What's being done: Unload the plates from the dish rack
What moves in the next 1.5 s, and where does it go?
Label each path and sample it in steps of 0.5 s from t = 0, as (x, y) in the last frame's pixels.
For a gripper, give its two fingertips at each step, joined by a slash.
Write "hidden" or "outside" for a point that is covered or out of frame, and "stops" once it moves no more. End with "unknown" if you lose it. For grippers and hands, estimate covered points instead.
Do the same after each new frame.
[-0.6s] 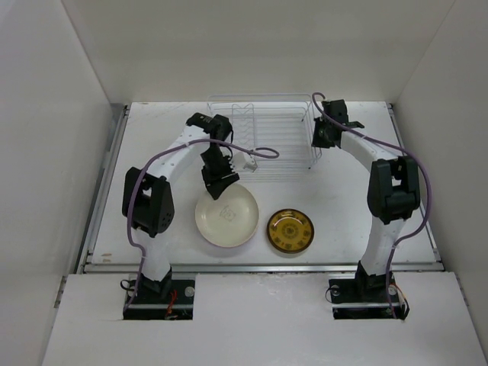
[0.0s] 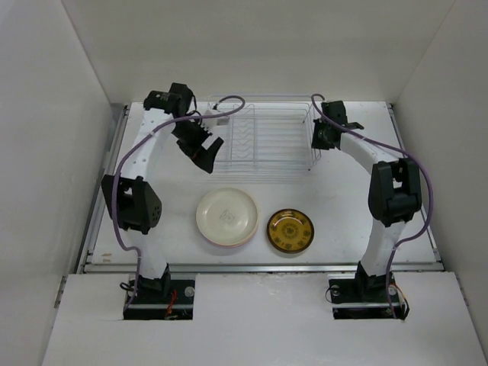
robot's left gripper: (198, 156)/(212, 172) (154, 143)/(182, 145) (82, 149)/(116, 138) (79, 153)/(113, 141)
robot's right gripper: (314, 146)/(314, 146) (307, 138)/(330, 141) (408, 98)/(437, 120) (446, 118)/(474, 148)

